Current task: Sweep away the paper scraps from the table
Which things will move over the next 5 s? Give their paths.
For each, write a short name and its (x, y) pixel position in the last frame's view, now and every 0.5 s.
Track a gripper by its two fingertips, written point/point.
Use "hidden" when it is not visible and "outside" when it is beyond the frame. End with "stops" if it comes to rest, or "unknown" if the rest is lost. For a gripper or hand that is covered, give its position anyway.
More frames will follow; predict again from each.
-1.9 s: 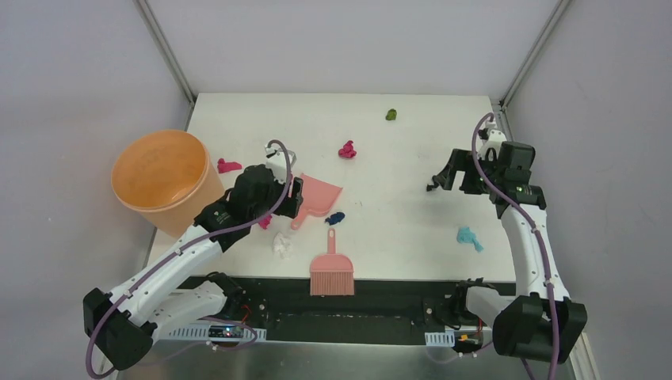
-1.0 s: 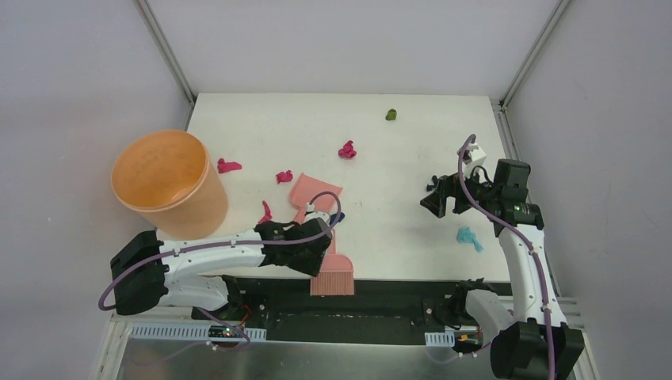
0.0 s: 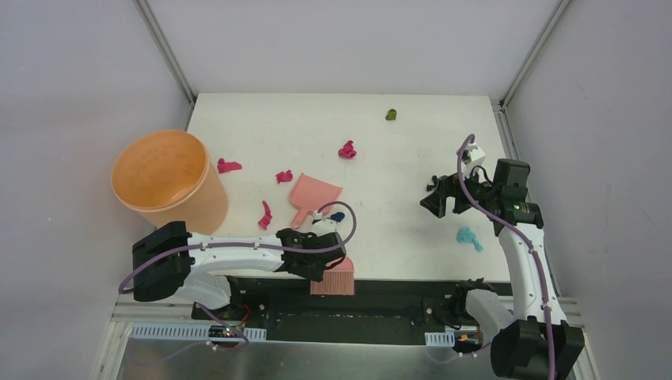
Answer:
pink hand brush: (332, 269) (334, 262) (342, 259) (358, 260) (363, 242) (364, 237) (365, 239) (366, 245) (365, 253) (364, 257) (368, 251)
robot's left gripper: (312, 271)/(319, 274) (315, 271)/(316, 272) (327, 250)/(328, 251) (341, 250)/(341, 251) (346, 233)/(346, 234) (344, 228)/(344, 229) (345, 229)/(345, 230) (339, 215)/(350, 236) (360, 229)/(365, 244) (367, 243)/(367, 245) (370, 234)/(371, 236)
robot's right gripper: (421, 201)/(443, 191) (421, 202)/(443, 191) (405, 197)/(417, 191) (390, 225)/(396, 212) (390, 234)/(392, 224) (391, 232)/(392, 224) (390, 228)/(391, 225) (390, 228)/(391, 228) (391, 235)/(391, 235) (390, 240)/(391, 224) (387, 242)/(387, 233)

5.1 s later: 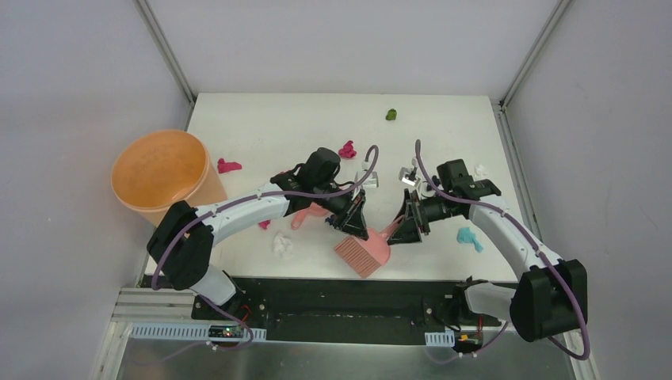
pink hand brush: (369, 250) (363, 256) (360, 259) (360, 261) (365, 252) (376, 225) (380, 213) (375, 212) (358, 214) (307, 212) (279, 210)
pink dustpan: (315, 198) (315, 198) (315, 198) (315, 198) (315, 198) (315, 198) (315, 198) (308, 186) (294, 166) (273, 153) (259, 145)
robot's left gripper: (371, 235)/(371, 236) (366, 241)/(366, 242) (365, 243)/(365, 245) (364, 246)/(364, 247) (355, 229)/(360, 239) (303, 210)/(320, 221) (293, 215)/(311, 226) (296, 223)/(303, 227) (277, 194)/(285, 196) (258, 186)/(267, 186) (259, 185)/(267, 185)
robot's right gripper: (387, 241)/(387, 233) (388, 240)/(388, 236) (389, 242)/(388, 237) (389, 241)/(388, 238) (390, 235)/(390, 235) (403, 212)/(404, 212) (409, 203)/(410, 202) (410, 202)/(410, 202) (383, 197)/(383, 196) (311, 203)/(311, 203) (299, 192)/(300, 193)

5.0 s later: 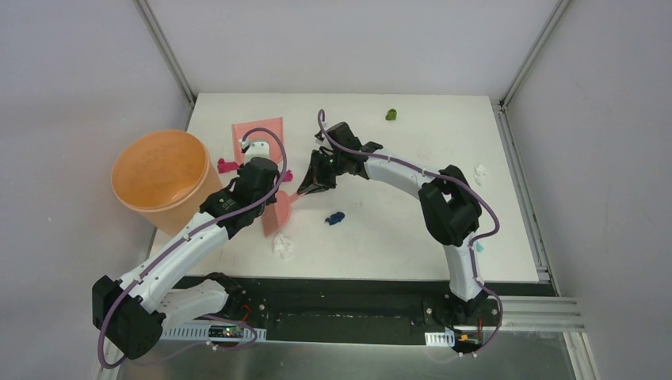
pink hand brush: (279, 210) (336, 194) (304, 219) (293, 250) (322, 225) (318, 196) (281, 165) (251, 160) (242, 168) (273, 173) (346, 191)
long magenta paper scrap: (229, 166) (229, 166) (229, 166) (229, 166) (229, 166) (229, 166) (229, 166) hidden (226, 168) hidden (323, 192)
white paper scrap: (282, 245) (282, 250) (282, 250) hidden (302, 208) hidden (314, 190) (314, 190) (314, 190) (316, 192) (342, 214)
dark blue paper scrap: (335, 218) (337, 217) (361, 212) stops
robot's right gripper: (300, 193)/(300, 193) (353, 179)/(353, 179) (331, 197)/(332, 197) (307, 227)/(307, 227) (339, 206)/(340, 206) (344, 180)/(345, 180) (306, 154)/(307, 154) (267, 154)/(268, 154) (268, 163)/(268, 164) (306, 160)/(306, 160) (369, 179)/(370, 179)

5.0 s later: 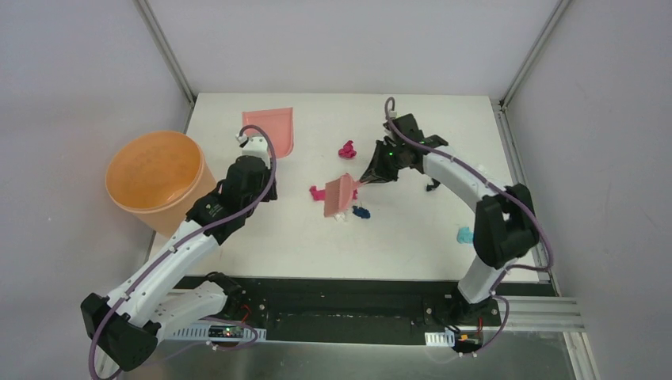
pink hand brush: (343, 193) (385, 163) (405, 162) (402, 172) (376, 189) (374, 182) (393, 145) (369, 165) (368, 200) (387, 191) (390, 201)
pink dustpan: (268, 136) (315, 182) (327, 215) (337, 233) (344, 231) (348, 227) (341, 225) (338, 223) (341, 221) (348, 200) (336, 173)
long magenta paper scrap: (320, 193) (365, 173) (365, 173) (363, 173) (358, 173) (357, 173) (357, 173) (357, 171) hidden hidden hidden
small magenta paper scrap: hidden (374, 192) (374, 192) (371, 198) (363, 211) (350, 224) (343, 221) (341, 218) (343, 220) (349, 200) (340, 181)
twisted magenta paper scrap: (354, 191) (384, 188) (384, 188) (384, 188) hidden hidden hidden hidden hidden hidden hidden
dark blue paper scrap: (361, 212) (376, 213) (376, 213) (376, 214) (373, 224) (366, 251) stops
robot's left gripper: (267, 178)/(275, 179) (289, 214)/(296, 217) (297, 238)/(303, 244) (299, 245)/(303, 251) (308, 241)/(312, 248) (312, 237)/(316, 243) (301, 235)/(306, 242) (301, 235)/(305, 241) (303, 233)/(308, 239) (308, 220)/(313, 226) (300, 206)/(306, 211)
robot's right gripper: (364, 180)/(365, 180) (407, 156)/(408, 156) (428, 151)/(429, 151) (413, 157)/(414, 157) (383, 182)/(384, 182) (392, 164)/(392, 164) (399, 137)/(400, 136) (371, 160)/(371, 160) (370, 184)/(370, 183) (398, 173)/(399, 173) (405, 185)/(406, 184)

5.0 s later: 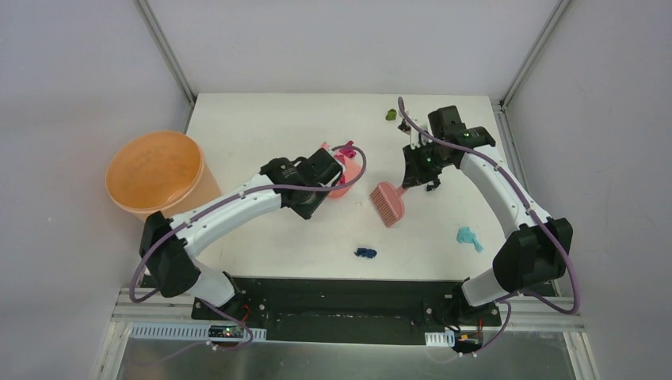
pink hand brush: (390, 202) (376, 206) (369, 211) (366, 211) (364, 211) (360, 211) (358, 217) (358, 220) (365, 220) (378, 220) (385, 223)
pink dustpan: (336, 173) (275, 136) (221, 124) (188, 121) (164, 128) (143, 140) (147, 145) (157, 138) (174, 132) (184, 139) (178, 140)
long magenta paper scrap: hidden (273, 125) (222, 113) (181, 115) (154, 127) (134, 141) hidden hidden (187, 132) (181, 144) (169, 149)
small magenta paper scrap: (340, 181) (259, 137) (202, 124) (171, 126) (152, 135) (134, 149) hidden hidden hidden (176, 153) (172, 156)
twisted magenta paper scrap: hidden (250, 142) (201, 137) (171, 135) hidden hidden hidden hidden hidden (185, 153) (175, 160)
white paper scrap: hidden hidden hidden hidden hidden hidden hidden hidden (193, 140) (194, 147) (188, 152)
robot's left gripper: (300, 205)/(306, 211) (252, 188)/(262, 192) (214, 179)/(224, 180) (182, 173)/(193, 173) (165, 182)/(176, 181) (158, 187)/(168, 186) (163, 189)/(173, 188) (179, 191)/(189, 188) (203, 184)/(211, 179) (222, 178)/(226, 171) (225, 154)/(225, 147)
robot's right gripper: (405, 185)/(406, 185) (395, 189)/(396, 188) (390, 193)/(390, 193) (390, 193)/(391, 193) (390, 192)/(391, 192) (388, 192)/(389, 192) (387, 198)/(387, 198) (387, 199)/(387, 199) (393, 200)/(393, 199) (403, 200)/(404, 200) (409, 202)/(410, 202)

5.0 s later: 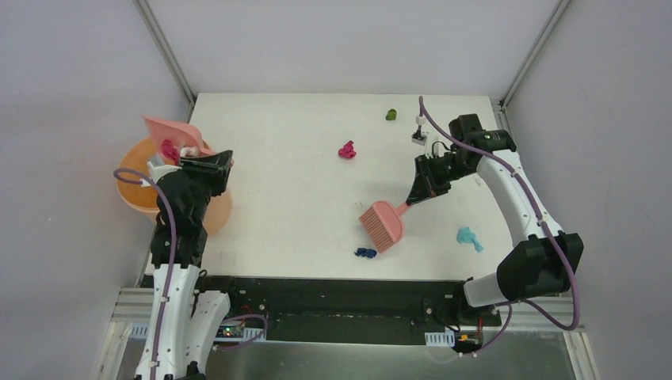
pink hand brush: (385, 223) (385, 224) (385, 224) (386, 221) (387, 218) (375, 247) (379, 223) (394, 166) (431, 103) hidden (378, 120)
pink dustpan: (178, 140) (173, 142) (177, 105) (235, 107) (282, 147) (296, 180) (310, 198) (312, 202) stops
dark blue paper scrap: (365, 252) (365, 252) (365, 252) (365, 252) (365, 252) hidden (363, 228) (366, 187) (366, 177) stops
green paper scrap: (391, 114) (391, 114) (391, 114) (391, 114) (391, 114) (391, 114) (391, 114) (391, 114) (391, 114) (391, 114) (388, 128)
robot's left gripper: (228, 157)/(228, 150) (216, 146)/(211, 141) (198, 107)/(197, 101) (253, 154)/(260, 152) (275, 198)/(282, 199) (276, 215)/(283, 217) (289, 232)/(296, 234) stops
robot's right gripper: (409, 202)/(410, 202) (409, 202)/(409, 202) (410, 206)/(410, 206) (412, 201)/(413, 201) (414, 188)/(415, 188) (393, 220)/(394, 220) (396, 202)/(396, 202) (406, 145)/(406, 145) (439, 98)/(440, 98) (414, 97)/(415, 96) (385, 117)/(385, 117)

